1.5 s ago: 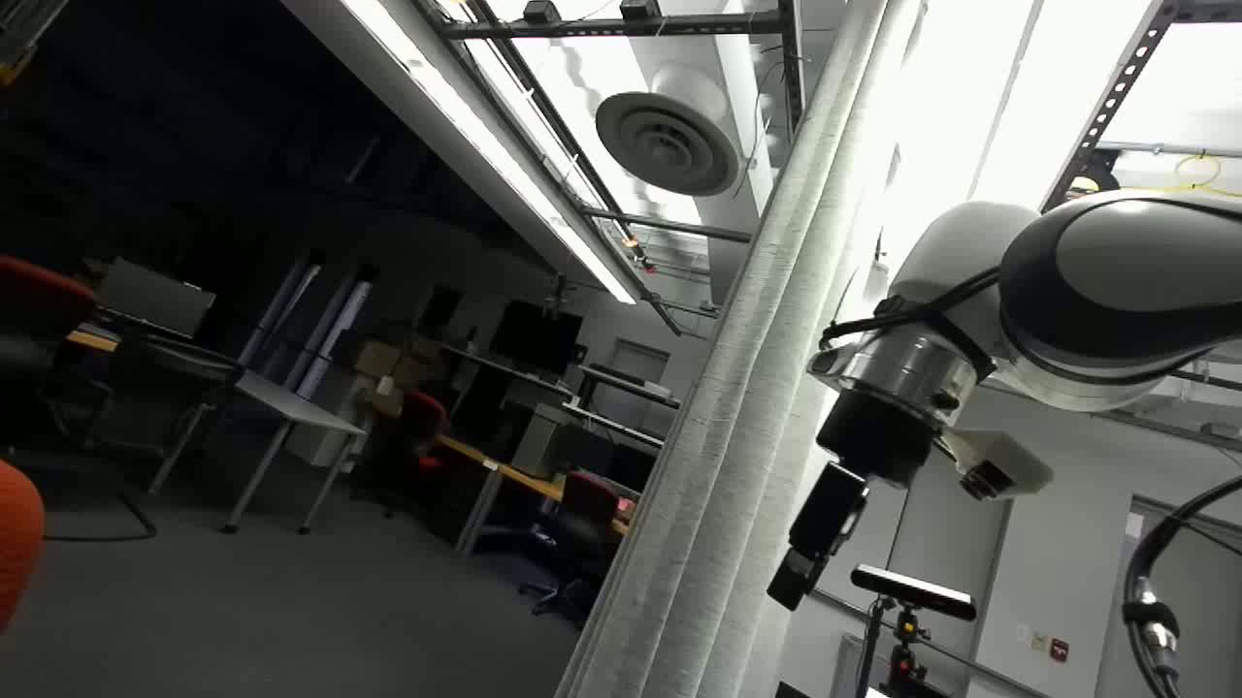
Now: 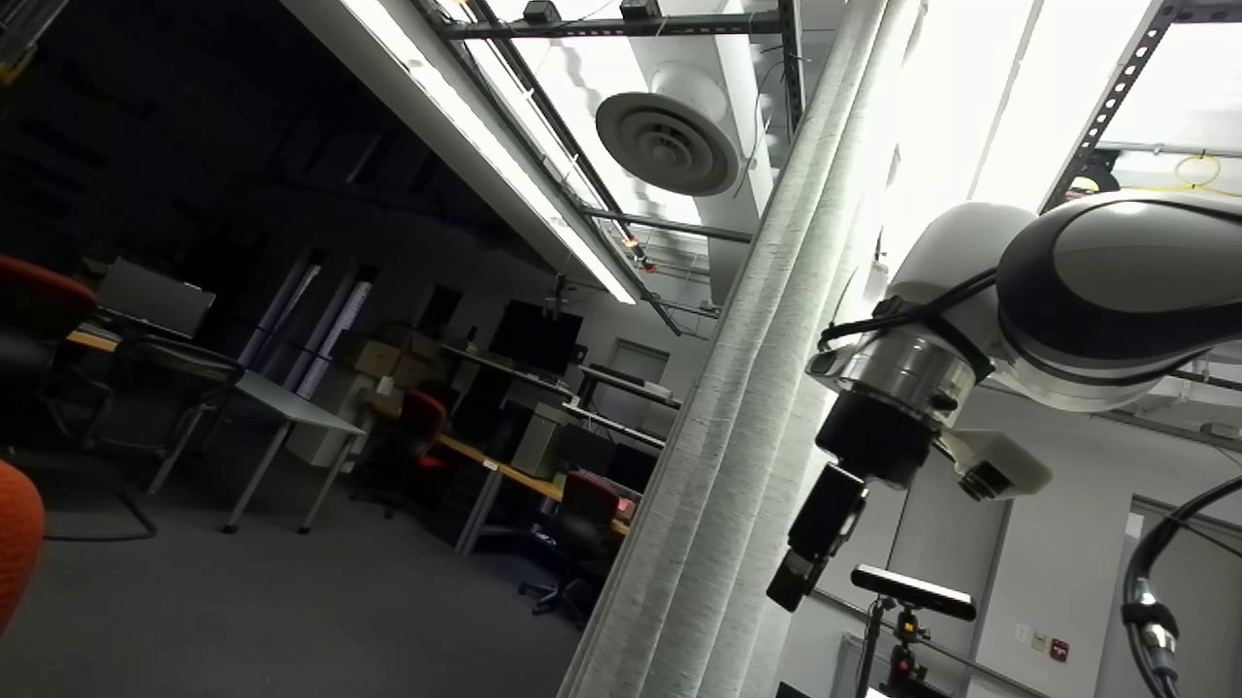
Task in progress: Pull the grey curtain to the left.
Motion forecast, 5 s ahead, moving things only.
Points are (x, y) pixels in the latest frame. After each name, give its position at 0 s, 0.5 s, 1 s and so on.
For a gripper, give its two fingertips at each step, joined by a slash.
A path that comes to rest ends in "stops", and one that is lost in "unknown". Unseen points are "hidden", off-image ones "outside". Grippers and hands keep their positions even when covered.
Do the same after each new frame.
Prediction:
grey curtain: (767, 378) (767, 378) (767, 378) (767, 378) (767, 378) (767, 378) (767, 378) (767, 378) (764, 378) (755, 378) (709, 385)
gripper: (796, 588)/(779, 603) (757, 498)/(727, 494) (703, 433)/(660, 413) (702, 433)/(659, 413) (737, 455)/(694, 438) (767, 457)/(723, 444) (753, 430)/(708, 415) (736, 391)/(692, 373) (713, 363)/(676, 346) (685, 350)/(673, 345) (630, 294)/(629, 293)

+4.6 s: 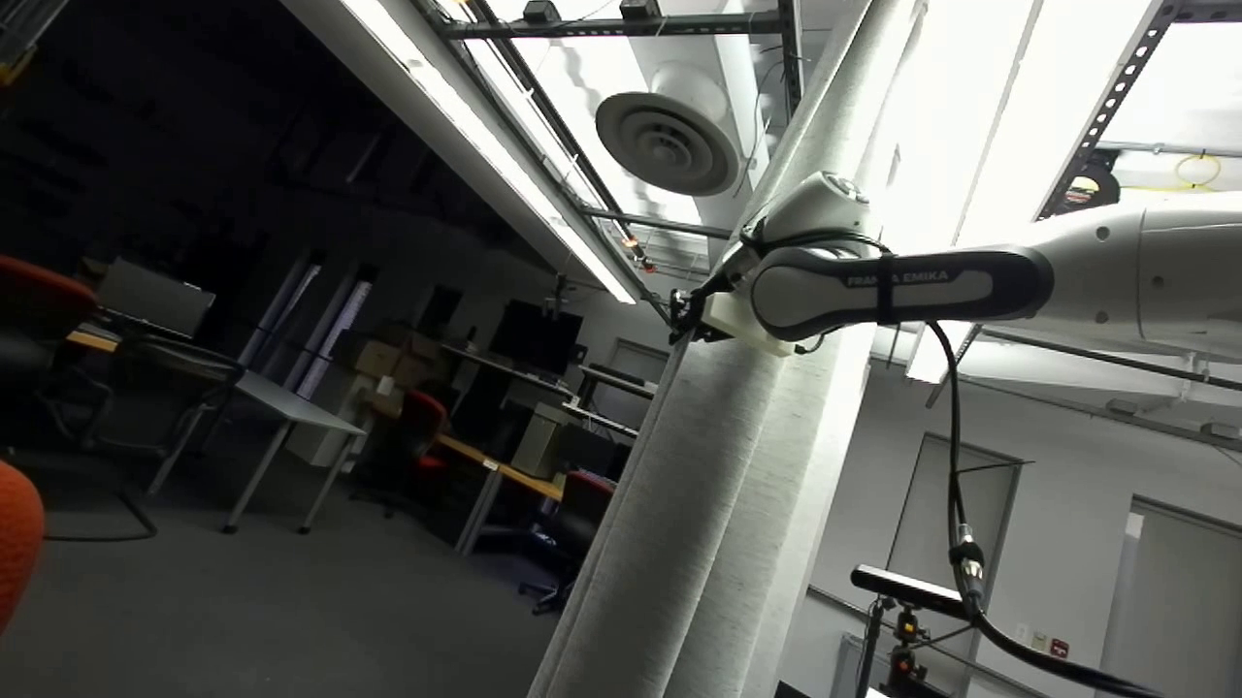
grey curtain: (753, 378) (698, 387) (618, 367) (535, 345) (480, 337) (427, 330) stops
gripper: (678, 343)/(671, 340) (614, 272)/(613, 272) (509, 116)/(507, 115) outside outside outside stops

